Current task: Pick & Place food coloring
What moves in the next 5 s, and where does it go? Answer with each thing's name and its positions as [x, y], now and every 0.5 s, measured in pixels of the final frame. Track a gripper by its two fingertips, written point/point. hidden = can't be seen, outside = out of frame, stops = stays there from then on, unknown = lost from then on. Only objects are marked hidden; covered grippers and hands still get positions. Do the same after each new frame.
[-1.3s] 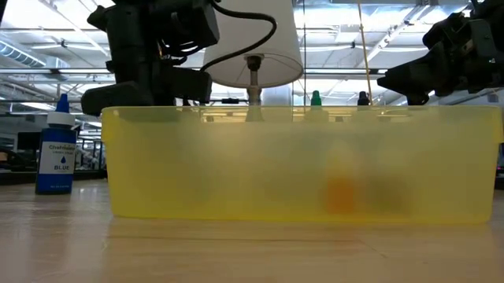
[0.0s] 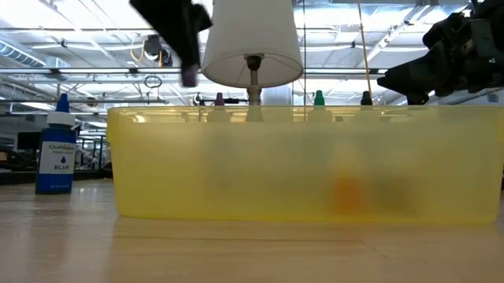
small dark food coloring bottle: [188, 69] [206, 108] [224, 147] [238, 178] [235, 181] stops
robot's left gripper: [202, 72]/[199, 69] [270, 96]/[267, 94] [259, 169]/[256, 170] [262, 169]/[256, 171] [268, 149]/[263, 148] [259, 24]/[255, 14] [165, 84]/[172, 82] [154, 122]/[162, 126] [137, 152]/[146, 153] [113, 166]/[123, 170] [116, 167]/[120, 169]

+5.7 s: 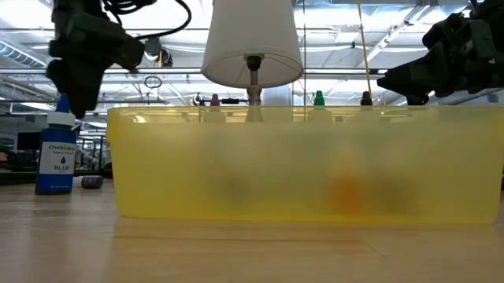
blue food coloring bottle: [57, 151] [57, 151] [57, 151] [56, 151] [94, 112] [138, 125] [182, 137] [187, 148] stops
robot's left gripper: [85, 121]/[95, 114] [66, 117]/[75, 109] [66, 141]/[73, 139] [63, 142]/[69, 142] [101, 108]/[103, 102] [182, 23]/[180, 8] [201, 112]/[198, 110] [196, 126]/[191, 122] [157, 60]/[156, 46] outside outside

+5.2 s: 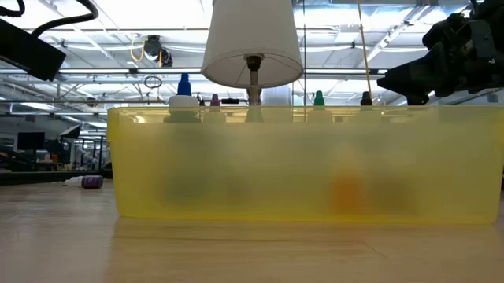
small yellow-orange food coloring bottle: hidden hidden hidden hidden hidden hidden hidden [208, 101] [200, 104] [191, 108] [229, 51]
robot's left gripper: outside outside outside outside outside outside outside [214, 109]/[214, 106] [216, 145]/[216, 143] [204, 131]/[202, 128] [227, 57]/[226, 50]

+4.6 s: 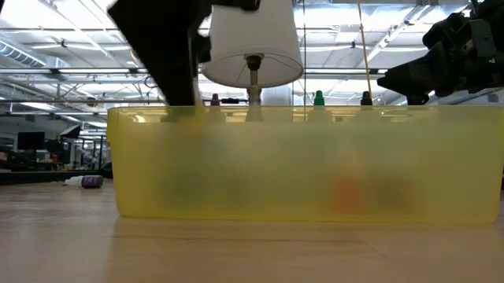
small yellow-orange food coloring bottle: [190, 108] [239, 37] [289, 30] [297, 124] [300, 165] [303, 181] stops
robot's left gripper: [199, 118]/[197, 115] [240, 40]/[240, 32] [295, 23]/[297, 13] [295, 124]/[296, 121] [291, 179]/[294, 180] [297, 167]/[310, 167] [269, 36]/[273, 9] [132, 58]/[132, 59] [64, 150]/[63, 155] [76, 178]/[73, 186] [80, 186]/[77, 195]

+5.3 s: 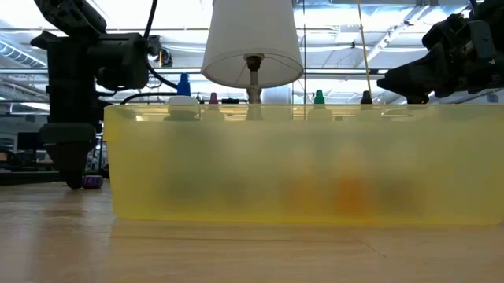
small purple food coloring bottle: [85, 182] [90, 182] [159, 99] [226, 30] [256, 69] [275, 91] [279, 93] [285, 88] [295, 81] [306, 71] [319, 58]
robot's left gripper: [82, 187]/[79, 196] [82, 192]/[82, 194] [134, 153]/[134, 153] [230, 27]/[230, 24] [251, 80]/[252, 79] [276, 99]/[276, 100] [275, 101]/[275, 101] [274, 101]/[275, 102] [282, 94]/[285, 95] [307, 81]/[312, 80] [324, 66]/[326, 62]
robot's right gripper: [387, 83]/[382, 88] [387, 83]/[382, 88] [387, 83]/[382, 88] [386, 79]/[382, 84] [380, 48]/[377, 55] [329, 66]/[327, 72] [290, 78]/[291, 83] [285, 82]/[284, 86] [288, 80]/[288, 81] [314, 64]/[314, 65] [327, 47]/[327, 48]

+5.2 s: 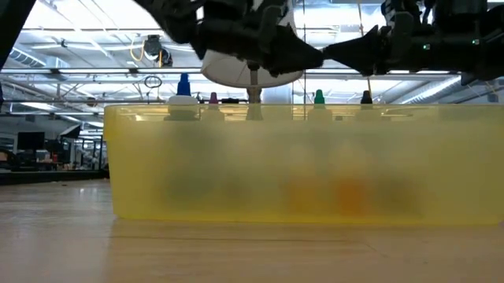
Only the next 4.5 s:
small purple food coloring bottle: [323, 54] [325, 43] [325, 39] [325, 39] [325, 39] [325, 39] [326, 39] [327, 39] [327, 39] [312, 57]
robot's left gripper: [325, 60]/[327, 55] [314, 45]/[315, 37] [316, 43]/[319, 35] [315, 47]/[320, 34] [317, 43]/[321, 29] [315, 45]/[320, 30] [323, 48]/[328, 34] [323, 46]/[328, 33] [325, 40]/[327, 34] [313, 56]/[314, 54]
robot's right gripper: [327, 47]/[327, 48] [328, 38]/[328, 39] [329, 32]/[329, 34] [329, 31]/[329, 33] [329, 31]/[329, 33] [329, 31]/[329, 33] [329, 32]/[328, 34] [329, 32]/[328, 34] [329, 32]/[328, 34] [329, 34]/[328, 39]

